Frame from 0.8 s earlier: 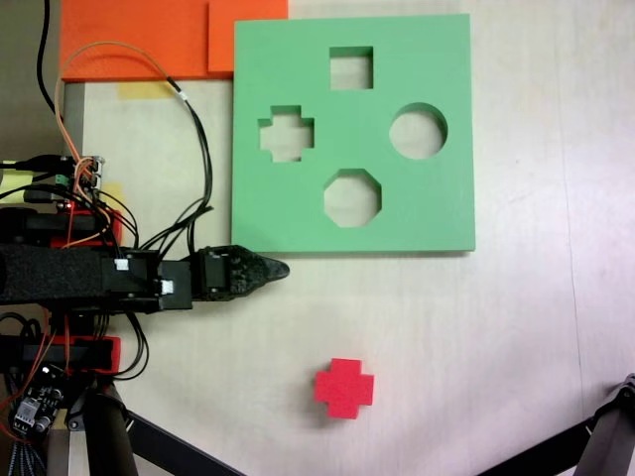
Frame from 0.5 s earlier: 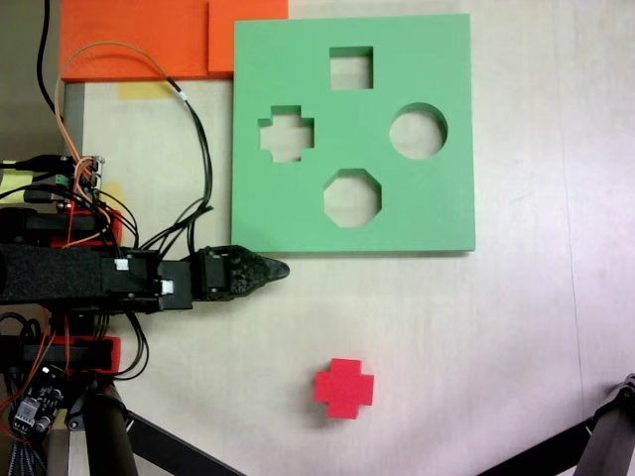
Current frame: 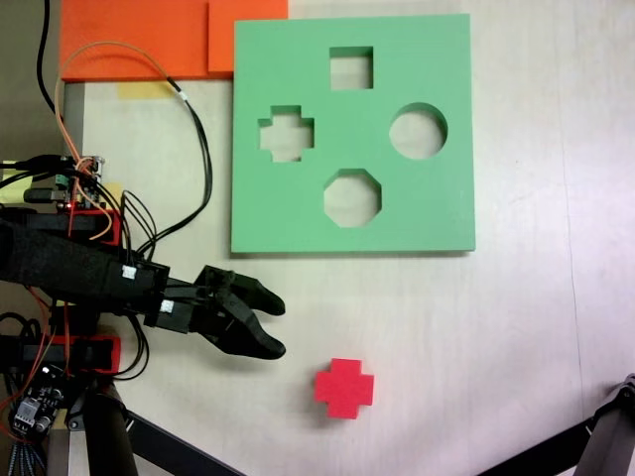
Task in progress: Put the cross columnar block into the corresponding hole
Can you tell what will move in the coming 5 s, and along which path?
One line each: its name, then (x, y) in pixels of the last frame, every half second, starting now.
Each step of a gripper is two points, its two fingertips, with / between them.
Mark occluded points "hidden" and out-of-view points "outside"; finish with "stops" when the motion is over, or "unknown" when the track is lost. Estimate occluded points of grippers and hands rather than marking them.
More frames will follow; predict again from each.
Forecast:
red cross-shaped block: (344, 388) (344, 388) (344, 388) (344, 388) (346, 386) (347, 385) (310, 248) (294, 174) (284, 123) stops
gripper: (290, 343)/(287, 314) (299, 372)/(305, 340) (307, 425)/(315, 363) (333, 428)/(337, 362) (343, 423)/(347, 367) (335, 415)/(340, 361) (301, 302)/(302, 247) (271, 180)/(267, 127) (276, 152)/(269, 101) (276, 149)/(269, 100) (266, 153)/(260, 103)

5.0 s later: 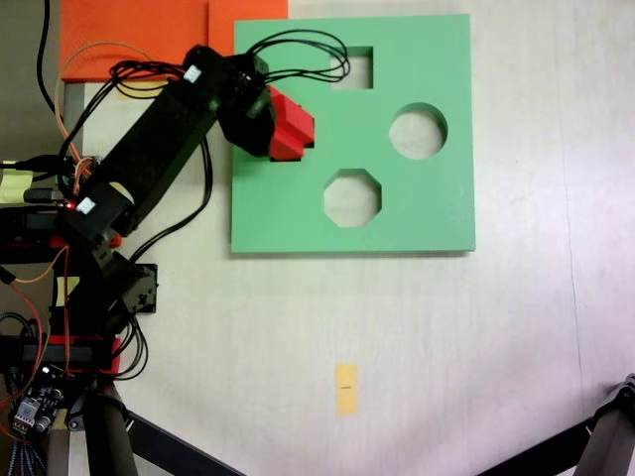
gripper: (266, 153)/(260, 103) (267, 154)/(262, 103) (262, 154)/(258, 104) (258, 154)/(256, 104) (265, 159)/(263, 109) (284, 160)/(280, 111) (285, 161)/(281, 112) (279, 156)/(274, 107) (277, 157)/(272, 109) (313, 171)/(283, 117) (355, 208)/(301, 188)

